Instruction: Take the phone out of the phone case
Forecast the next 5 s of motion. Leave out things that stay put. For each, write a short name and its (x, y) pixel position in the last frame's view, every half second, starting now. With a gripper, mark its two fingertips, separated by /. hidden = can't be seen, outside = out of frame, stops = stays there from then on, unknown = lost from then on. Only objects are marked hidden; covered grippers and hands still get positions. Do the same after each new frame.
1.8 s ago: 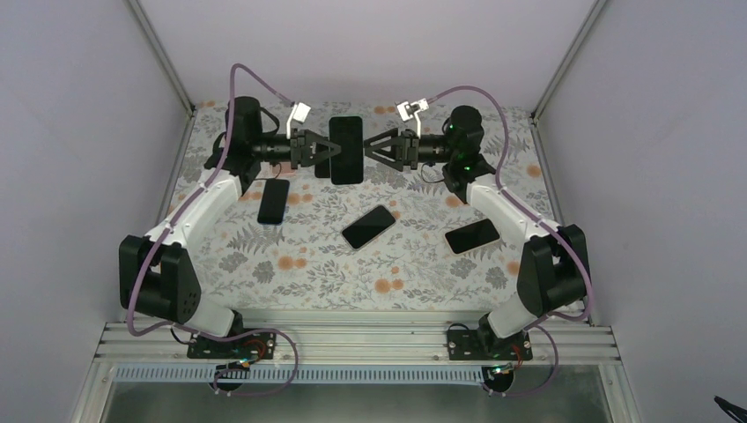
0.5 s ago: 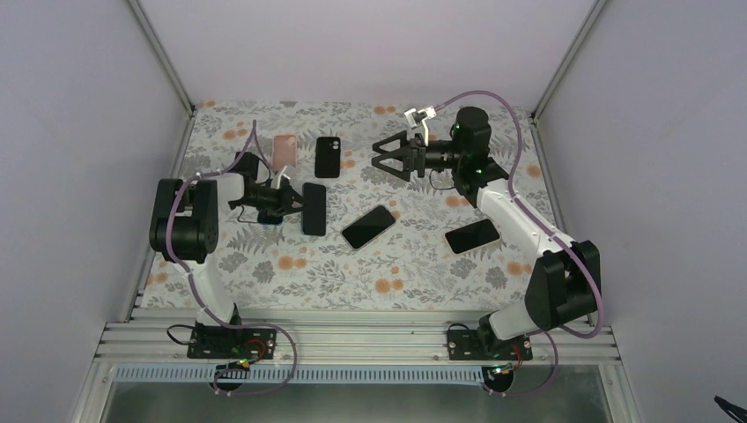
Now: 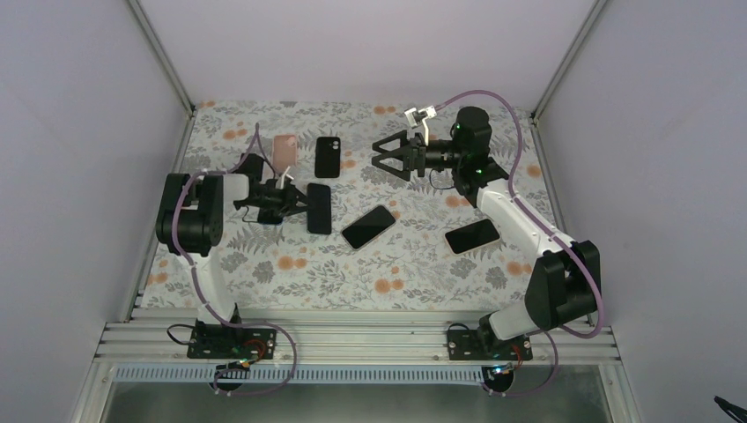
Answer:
black phone in clear case: (369, 227) (369, 227) (369, 227) (369, 227) (369, 227) (369, 227) (369, 227) (373, 215) (378, 202) (387, 187) (399, 169)
robot's left gripper: (314, 207)/(315, 206) (312, 209)/(316, 207) (306, 204)/(316, 201) (307, 190)/(330, 196) (344, 200)/(365, 222) (354, 213)/(373, 238) (355, 220)/(374, 245) (361, 221)/(376, 243) (366, 202)/(383, 223) (379, 166)/(399, 187) (388, 147)/(411, 168)
robot's right gripper: (373, 161)/(373, 148) (373, 161)/(373, 148) (372, 161)/(374, 148) (379, 155)/(385, 144) (402, 149)/(411, 136) (413, 145)/(425, 135) (417, 143)/(429, 134) (426, 137)/(441, 130) (442, 134)/(458, 137) (428, 148)/(441, 154) (422, 154)/(433, 161)

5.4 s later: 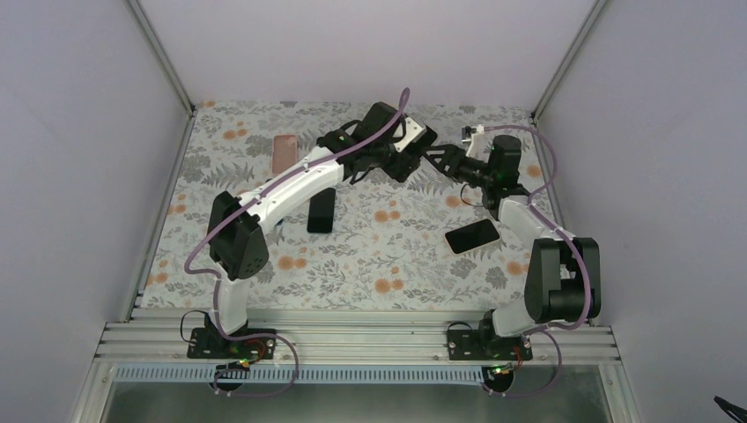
black phone in clear case: (410, 153) (413, 157) (414, 159) (416, 161) (419, 154) (423, 147) (410, 163) (397, 176) (397, 171) (393, 159) (386, 149)
robot's left gripper: (396, 145)/(418, 166) (403, 151)/(424, 172) (402, 152)/(423, 173) (402, 152)/(423, 174) (388, 150)/(415, 178) (368, 143)/(388, 172) (380, 170)/(381, 191) (386, 183)/(386, 193) (386, 181)/(386, 184) (382, 167)/(383, 169) (377, 163)/(378, 165)
robot's right gripper: (422, 151)/(429, 157) (424, 151)/(427, 155) (423, 152)/(424, 153) (423, 152)/(424, 153) (432, 148)/(432, 149) (431, 141)/(432, 141) (417, 154)/(417, 153) (404, 168)/(404, 166) (403, 163)/(403, 154) (395, 160)/(395, 154) (388, 147)/(388, 146)

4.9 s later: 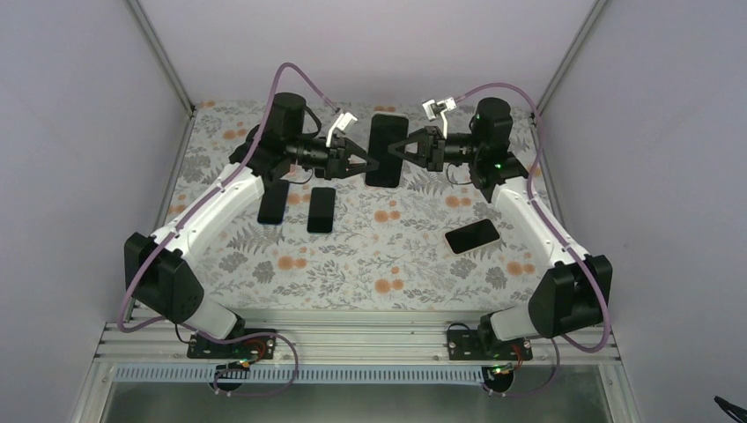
black phone in clear case: (386, 150) (387, 143) (392, 139) (397, 139) (401, 141) (405, 142) (407, 142) (408, 142) (409, 141) (409, 140) (403, 154)
robot's left gripper: (378, 163)/(378, 165) (373, 155)/(376, 168) (364, 155)/(366, 169) (371, 169)/(372, 178) (378, 174)/(378, 180) (382, 175)/(382, 181) (382, 177)/(382, 182) (382, 177)/(382, 180) (382, 176)/(382, 179) (381, 173)/(381, 175) (373, 162)/(373, 164)
robot's right gripper: (388, 148)/(388, 147) (389, 145)/(388, 145) (396, 135)/(396, 134) (401, 136)/(401, 135) (403, 138)/(403, 137) (409, 140)/(409, 139) (409, 140)/(409, 139) (409, 141)/(409, 140) (411, 141)/(411, 140) (411, 140)/(411, 139) (407, 151)/(407, 150)

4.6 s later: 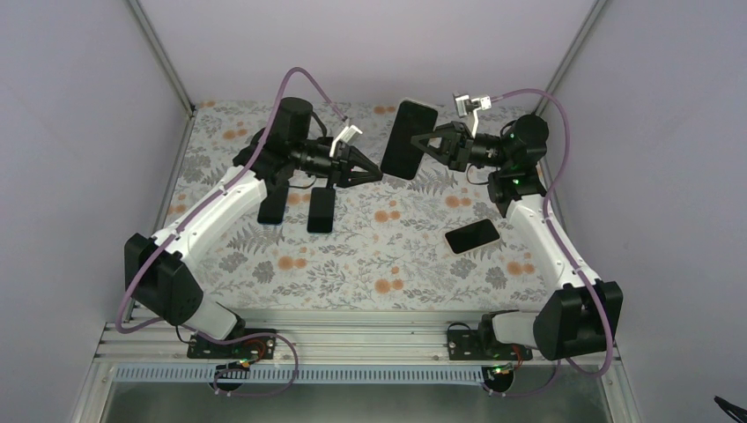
black phone in clear case: (409, 139) (403, 161) (402, 154) (402, 147) (402, 142) (402, 142) (402, 146) (402, 150) (403, 140) stops
robot's left gripper: (381, 172)/(381, 174) (370, 159)/(371, 161) (366, 169)/(365, 179) (375, 172)/(374, 183) (377, 170)/(377, 177) (375, 169)/(376, 173) (370, 165)/(370, 169) (366, 164)/(366, 172) (380, 172)/(377, 184) (378, 170)/(377, 176) (376, 168)/(374, 176)
robot's right gripper: (411, 140)/(411, 139) (406, 158)/(405, 157) (405, 144)/(404, 143) (405, 140)/(405, 139) (405, 140)/(405, 139) (405, 140)/(405, 139) (405, 143)/(404, 142) (404, 146)/(404, 145) (407, 137)/(406, 135) stops

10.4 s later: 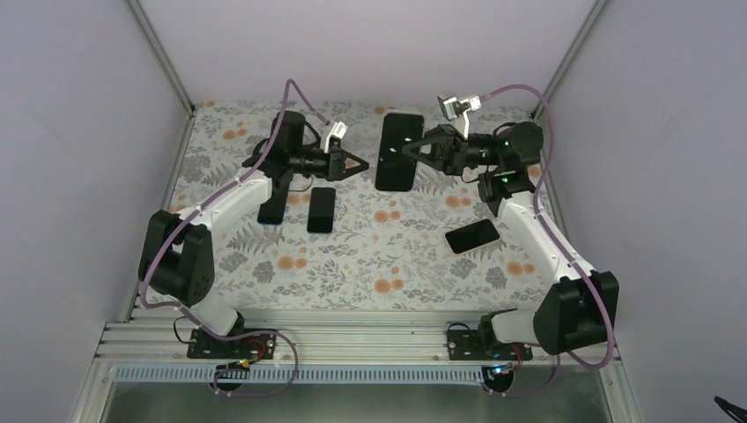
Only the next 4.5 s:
black phone in clear case: (399, 152) (404, 148) (409, 138) (409, 139) (408, 140) (407, 142) (404, 143) (402, 144) (395, 151) (391, 158)
robot's left gripper: (367, 165)/(368, 166) (365, 157)/(366, 165) (376, 163)/(374, 177) (379, 164)/(378, 175) (380, 166)/(380, 176) (381, 166)/(380, 175) (380, 162)/(381, 168) stops
robot's right gripper: (403, 147)/(403, 146) (410, 142)/(409, 141) (412, 135)/(412, 134) (412, 135)/(412, 135) (412, 136)/(412, 135) (412, 138)/(411, 137) (413, 137)/(413, 136) (408, 140)/(408, 140) (397, 150)/(396, 149) (392, 157)/(392, 156)

